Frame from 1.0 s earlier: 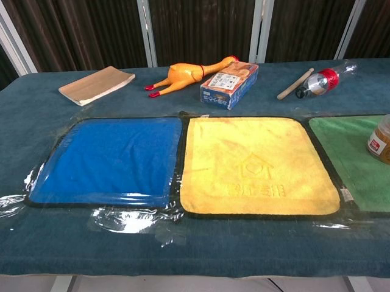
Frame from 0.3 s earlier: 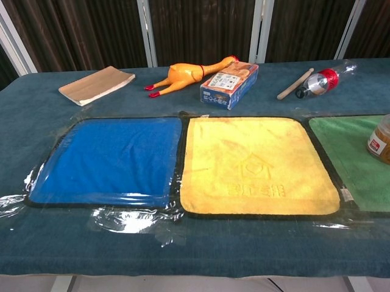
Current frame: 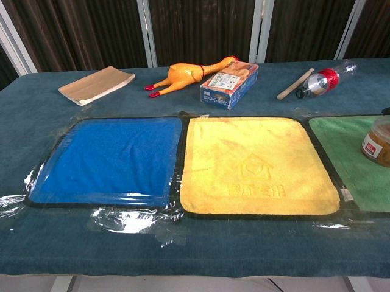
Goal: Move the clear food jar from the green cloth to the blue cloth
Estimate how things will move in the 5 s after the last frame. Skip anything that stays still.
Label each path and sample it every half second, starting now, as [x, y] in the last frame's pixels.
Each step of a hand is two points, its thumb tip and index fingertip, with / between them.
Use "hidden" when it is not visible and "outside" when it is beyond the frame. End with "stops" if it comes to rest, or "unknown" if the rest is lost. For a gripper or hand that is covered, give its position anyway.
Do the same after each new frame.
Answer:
clear food jar: [383, 142] [364, 145] [336, 146] [305, 147] [271, 148] [247, 153] [231, 156] [237, 159] [235, 162] [223, 169] [195, 173]
black five-fingered robot hand: [389, 152]/[382, 111] [369, 153]/[351, 111] [336, 155]/[317, 113] [303, 155]/[287, 112] [265, 157]/[251, 114] [240, 166]/[225, 117] [219, 174]/[202, 116] [242, 172]/[224, 115] [248, 179]/[235, 126] [221, 178]/[218, 131] [183, 185]/[183, 133]

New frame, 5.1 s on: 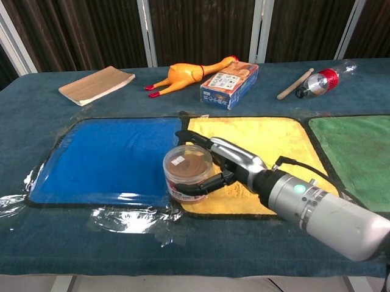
clear food jar: [188, 174] [169, 155] [163, 155] [175, 155] [185, 155] [185, 155] [182, 156] [156, 159] [132, 163] [126, 164] [127, 165]
black five-fingered robot hand: [175, 186]/[175, 134] [154, 167]/[155, 114] [147, 167]/[149, 116] [170, 171]/[167, 118] [198, 172]/[190, 120] [227, 179]/[212, 125] [222, 193]/[204, 133] [190, 200]/[176, 140] [162, 202]/[151, 143] [175, 198]/[157, 137] [278, 173]/[247, 104]

